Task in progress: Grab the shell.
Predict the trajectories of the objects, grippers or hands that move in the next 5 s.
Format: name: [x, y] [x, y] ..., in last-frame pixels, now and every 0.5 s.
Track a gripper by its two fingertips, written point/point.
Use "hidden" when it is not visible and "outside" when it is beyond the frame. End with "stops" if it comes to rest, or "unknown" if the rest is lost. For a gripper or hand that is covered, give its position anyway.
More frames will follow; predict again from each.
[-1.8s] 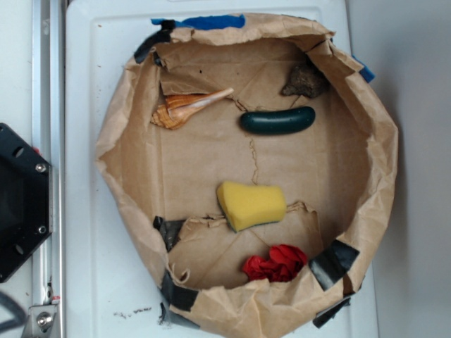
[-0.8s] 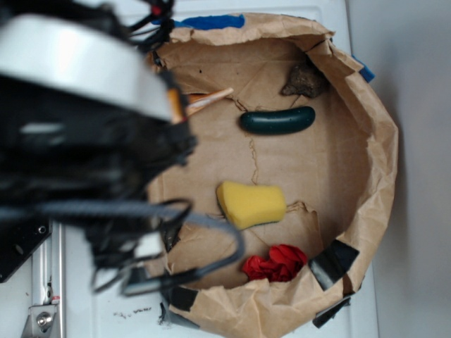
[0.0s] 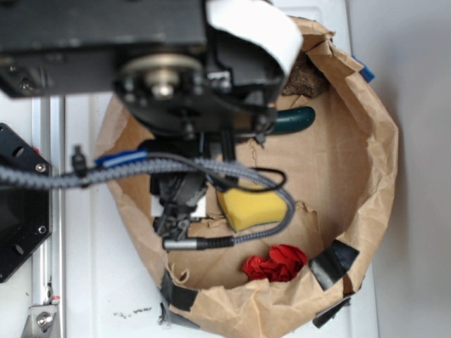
orange conch shell: hidden hidden hidden [187, 109] [187, 109] [187, 109] [187, 109] [187, 109] [187, 113] [189, 120] hidden
robot's right gripper: [194, 106]/[191, 197] [196, 105]/[194, 196] [231, 108]/[246, 176] [209, 85]/[227, 150] [196, 81]/[213, 147] [200, 76]/[214, 140] [204, 82]/[211, 145] [201, 82]/[208, 143] [186, 78]/[194, 137] [185, 93]/[192, 140] [190, 94]/[197, 135]

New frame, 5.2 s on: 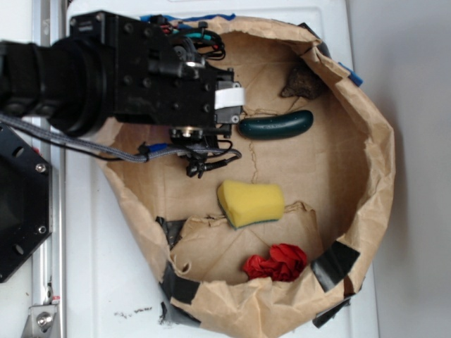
orange conch shell: hidden hidden [180, 178] [180, 178] [180, 178] [180, 178] [180, 178] [180, 178] [174, 169] stops
robot's right gripper: [190, 95]/[197, 135] [187, 98]/[190, 142] [187, 113]/[188, 136] [191, 113]/[192, 133] [184, 120]/[184, 170] [183, 136]/[185, 200] [191, 140]/[195, 205] [190, 136]/[194, 199] [170, 140]/[171, 201] [167, 145]/[166, 206] [171, 149]/[170, 199]

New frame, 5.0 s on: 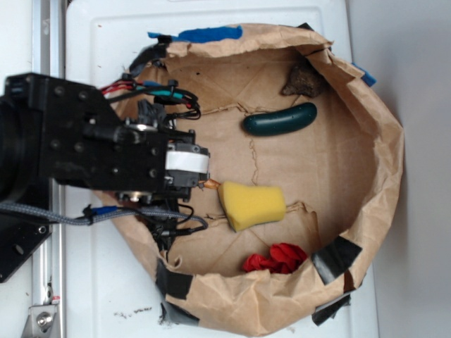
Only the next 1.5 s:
orange conch shell: [175, 173] [172, 169] [159, 152] [149, 139]
robot's right gripper: [171, 149]/[170, 199] [172, 147]/[171, 197] [162, 118]/[161, 180] [163, 96]/[159, 169]

